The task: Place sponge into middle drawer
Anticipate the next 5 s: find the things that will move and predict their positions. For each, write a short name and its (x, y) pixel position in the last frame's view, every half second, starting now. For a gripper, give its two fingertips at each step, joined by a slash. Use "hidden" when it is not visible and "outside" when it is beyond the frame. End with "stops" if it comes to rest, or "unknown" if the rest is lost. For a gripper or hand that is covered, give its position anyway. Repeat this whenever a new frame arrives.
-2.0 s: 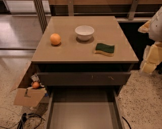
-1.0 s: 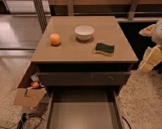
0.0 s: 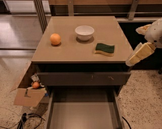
green and yellow sponge: (105, 50) (105, 50) (105, 50) (105, 50) (105, 50) (105, 50) (105, 50) (105, 52) (105, 52) (106, 51) (111, 47)
robot gripper: (128, 64)/(137, 30) (120, 63)/(130, 31) (105, 61)/(114, 32) (100, 59)/(108, 34) (99, 59)/(107, 36) (99, 59)/(106, 38) (98, 58)/(104, 42) (98, 56)/(102, 45) (99, 56)/(102, 45) (100, 55)/(104, 44) (105, 52)/(109, 40)

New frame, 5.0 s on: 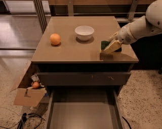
green and yellow sponge: (111, 47) (114, 50) (115, 67) (114, 73) (108, 75) (102, 78) (101, 81) (95, 89) (89, 97) (85, 103) (83, 103)
robot gripper: (105, 52)/(109, 40) (107, 55)/(111, 41) (107, 71)/(113, 56) (106, 77)/(111, 62) (102, 79)/(106, 65) (96, 82)/(100, 69) (95, 84)/(99, 72) (90, 93)/(93, 81) (84, 102)/(88, 89) (80, 107)/(84, 95) (78, 107)/(83, 96)

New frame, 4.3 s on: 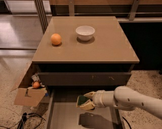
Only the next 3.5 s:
green and yellow sponge: (86, 103) (84, 103) (82, 103) (82, 104) (83, 107) (83, 107) (83, 107) (84, 106)
robot gripper: (80, 107)/(84, 95) (79, 107)/(83, 96) (77, 107)/(82, 97) (77, 108)/(81, 98) (78, 110)/(83, 101) (78, 110)/(83, 101) (78, 110)/(83, 101) (79, 109)/(85, 100)

